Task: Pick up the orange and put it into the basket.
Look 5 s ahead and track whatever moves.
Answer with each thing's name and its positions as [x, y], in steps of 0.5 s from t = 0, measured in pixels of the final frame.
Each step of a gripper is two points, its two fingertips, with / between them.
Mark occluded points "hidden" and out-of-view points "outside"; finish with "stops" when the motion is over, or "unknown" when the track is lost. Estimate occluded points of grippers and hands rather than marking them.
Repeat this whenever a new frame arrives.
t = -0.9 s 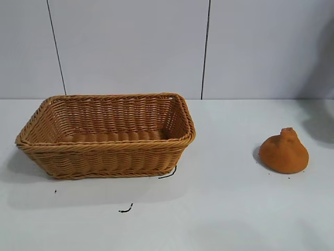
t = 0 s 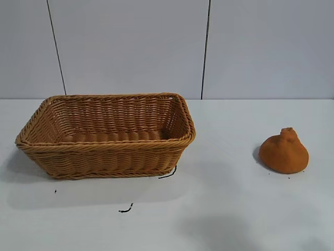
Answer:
orange fruit: [284, 152] [284, 152] [284, 152] [284, 151] [283, 111] [266, 56] [182, 39] [133, 95] [122, 129] [121, 135] [121, 135]
black robot gripper: outside [288, 96]/[333, 96] [272, 119]/[319, 120] [269, 147]/[305, 142] [276, 113]/[300, 104] [260, 58]/[282, 46] [177, 44]/[200, 30] [129, 100]/[147, 87] [108, 109]/[144, 101] [153, 76]/[195, 71] [237, 60]/[278, 59]

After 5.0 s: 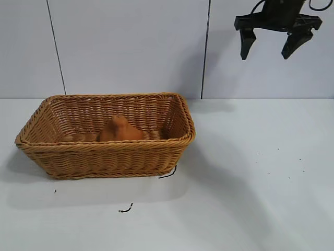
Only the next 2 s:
black robot gripper: [244, 60]/[285, 59] [263, 81]/[307, 81] [333, 126]/[333, 126] outside outside

